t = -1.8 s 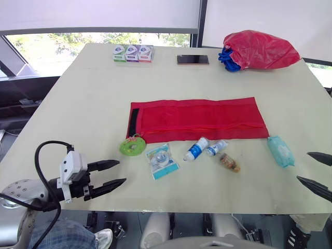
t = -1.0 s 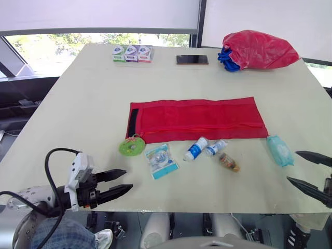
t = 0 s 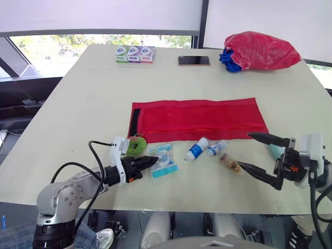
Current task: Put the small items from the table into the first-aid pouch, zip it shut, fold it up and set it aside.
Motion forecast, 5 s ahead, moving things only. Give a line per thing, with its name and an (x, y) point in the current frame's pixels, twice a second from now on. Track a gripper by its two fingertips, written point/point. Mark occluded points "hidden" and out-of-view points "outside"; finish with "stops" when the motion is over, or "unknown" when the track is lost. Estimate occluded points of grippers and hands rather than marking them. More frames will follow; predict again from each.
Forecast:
red first-aid pouch: (198, 120) (198, 120) (198, 120) (198, 120) (198, 120) (198, 120) (198, 120) (197, 119) (195, 118) (213, 119) (216, 119)
clear and turquoise packet: (162, 161) (171, 139) (187, 126) (198, 120) (204, 122) (212, 125) (216, 123) (218, 122) (218, 121) (190, 135) (183, 137)
green round tag: (133, 146) hidden hidden hidden hidden (133, 146) (133, 146) (133, 147) (135, 148) (144, 148) (148, 149)
left gripper: (158, 157)/(158, 159) (167, 136)/(167, 138) (184, 122)/(184, 124) (195, 115)/(195, 118) (172, 110)/(179, 116) (140, 106)/(156, 120) (140, 108)/(153, 132) (143, 111)/(150, 127) (146, 117)/(147, 119) (167, 122)/(169, 124) (170, 123)/(171, 126)
right gripper: (247, 134)/(237, 161) (229, 129)/(217, 150) (209, 125)/(197, 135) (198, 122)/(194, 125) (202, 123)/(202, 125) (209, 127)/(209, 129) (214, 125)/(214, 127) (216, 124)/(215, 125) (216, 123)/(216, 125) (188, 137)/(188, 139) (182, 139)/(182, 140)

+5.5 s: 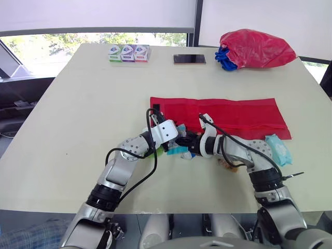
red first-aid pouch: (219, 119) (219, 119) (215, 117) (215, 116) (214, 116) (214, 117) (215, 118) (216, 119) (215, 119) (214, 119) (211, 119)
clear and turquoise packet: (176, 140) (176, 141) (175, 129) (175, 128) (175, 128) (175, 126) (173, 125) (170, 122) (170, 122) (169, 122) (167, 122)
right gripper: (175, 140)/(175, 142) (176, 141)/(176, 143) (174, 126)/(174, 128) (173, 127)/(173, 129) (176, 128)/(176, 130) (187, 132)/(187, 134) (181, 131)/(181, 133) (177, 128)/(177, 130) (181, 128)/(181, 130) (186, 129)/(186, 131) (196, 129)/(195, 133)

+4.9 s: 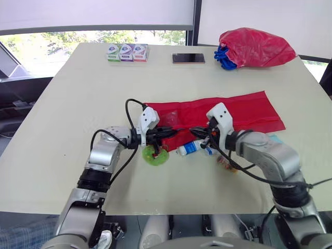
red first-aid pouch: (213, 119) (203, 120) (192, 121) (192, 122) (194, 122) (195, 121) (195, 121) (198, 120) (204, 119) (211, 118) (216, 120)
clear and turquoise packet: (169, 122) (159, 122) (149, 122) hidden hidden hidden (151, 119) (154, 118) hidden hidden hidden
green round tag: (156, 155) (145, 154) (133, 153) (132, 151) (133, 150) (133, 149) (133, 148) (136, 147) (144, 147) (153, 145) (156, 146)
left gripper: (177, 130)/(177, 132) (165, 129)/(165, 131) (152, 128)/(152, 130) (160, 120)/(163, 130) (174, 110)/(181, 130) (179, 113)/(183, 129) (184, 119)/(186, 127) (191, 123)/(191, 126) (199, 122)/(199, 125) (207, 121)/(207, 123) (210, 122)/(210, 124)
right gripper: (189, 129)/(189, 131) (221, 131)/(216, 142) (253, 134)/(242, 153) (253, 133)/(240, 155) (244, 131)/(231, 154) (245, 130)/(230, 151) (244, 130)/(229, 151) (241, 131)/(226, 152) (266, 127)/(256, 153) (294, 120)/(290, 151) (290, 117)/(288, 149)

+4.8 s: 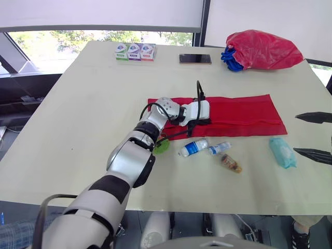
red first-aid pouch: (215, 118) (217, 123) (212, 123) (208, 122) (204, 122) (204, 122) (204, 122) (204, 122) (204, 122) (206, 122) (208, 123)
green round tag: (157, 145) (156, 149) (152, 148) (147, 148) (144, 147) (144, 147) (143, 148) (142, 148) (142, 148) (145, 149) (148, 150)
white bottle with blue label: (193, 147) (192, 149) (192, 149) (191, 149) (191, 148) (194, 142) (213, 129) (219, 126) (217, 125) (213, 125) (208, 125)
teal wipes pack: (283, 152) (281, 152) hidden hidden hidden hidden (274, 150) (275, 151) (275, 151) hidden hidden
left gripper: (211, 120)/(211, 122) (210, 123)/(210, 127) (204, 125)/(204, 128) (199, 126)/(199, 128) (195, 127)/(195, 129) (196, 127)/(196, 129) (197, 127)/(197, 130) (197, 128)/(197, 131) (197, 128)/(197, 131) (200, 127)/(200, 130) (203, 126)/(203, 128)
right gripper: (295, 117)/(293, 148) (283, 118)/(282, 149) (250, 123)/(250, 152) (217, 129)/(217, 156) (191, 135)/(191, 156) (194, 136)/(195, 144) (213, 125)/(213, 132) (225, 124)/(224, 136) (224, 126)/(223, 132) (217, 128)/(215, 133) (210, 130)/(208, 134)

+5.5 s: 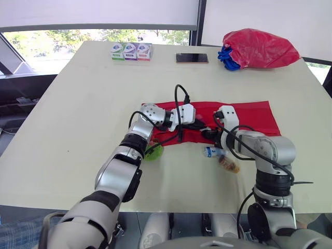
white bottle with blue label: (203, 125) (204, 126) (204, 127) (206, 126) (208, 124) (209, 122) stops
small clear bottle with blue print: (215, 151) (216, 151) (216, 151) (216, 151) (217, 151) (217, 151) (217, 151) (218, 151) (219, 151) (219, 151) (224, 149)
right gripper: (203, 131)/(201, 134) (210, 131)/(207, 136) (218, 131)/(212, 137) (218, 131)/(214, 136) (217, 130)/(215, 134) (217, 130)/(217, 133) (276, 128)/(268, 155) (295, 131)/(289, 160) (256, 127)/(250, 152) (236, 132)/(233, 156) (231, 138)/(230, 155)

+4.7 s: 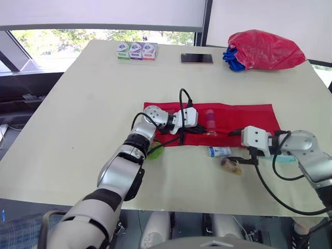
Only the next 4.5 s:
red first-aid pouch: (212, 125) (212, 125) (212, 125) (212, 126) (211, 126) (210, 126) (209, 127) (209, 127) (208, 127) (205, 127)
green round tag: (151, 150) (151, 150) (151, 151) (153, 154) (155, 157) (157, 161) (157, 165) (157, 164) (156, 164) (151, 162)
white bottle with blue label: (211, 122) (211, 122) (211, 123) (210, 123) (206, 122) (203, 123) (202, 123) (201, 123) (200, 123) (197, 122)
small clear bottle with blue print: (219, 151) (226, 148) (231, 144) (225, 137) (215, 129) (213, 126) (211, 123) (211, 123) (209, 122) (208, 121)
right gripper: (227, 134)/(226, 158) (234, 140)/(232, 153) (237, 144)/(235, 148) (228, 137)/(226, 141) (218, 131)/(216, 135) (217, 132)/(216, 135) (216, 134)/(215, 136) (214, 134)/(213, 137) (221, 132)/(220, 135) (258, 137)/(253, 143)

